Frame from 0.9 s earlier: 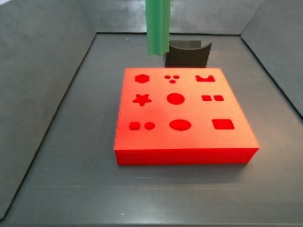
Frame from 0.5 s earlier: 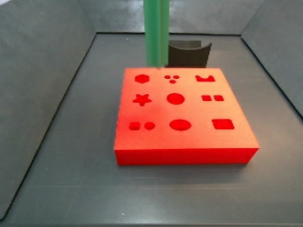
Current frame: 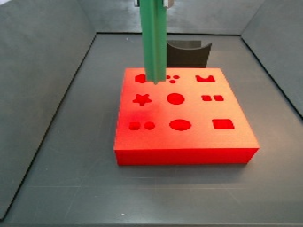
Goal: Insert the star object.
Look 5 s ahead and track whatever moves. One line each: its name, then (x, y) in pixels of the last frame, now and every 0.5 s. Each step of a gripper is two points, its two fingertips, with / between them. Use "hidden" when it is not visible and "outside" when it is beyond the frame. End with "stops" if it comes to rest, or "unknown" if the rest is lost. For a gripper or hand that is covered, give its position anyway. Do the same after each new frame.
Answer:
green star peg: (154, 36) (148, 34) (148, 42) (151, 52) (150, 54) (147, 56) (146, 60) (147, 62) (148, 63) (147, 72) (146, 82)
gripper: (166, 5)/(142, 5) (160, 5)/(135, 3) (165, 28)/(143, 22) (164, 39)/(142, 34) (164, 38)/(141, 34) (161, 39)/(137, 35) (156, 45)/(133, 42) (162, 46)/(139, 43) (161, 46)/(138, 42) (159, 51)/(137, 46) (158, 71)/(138, 66)

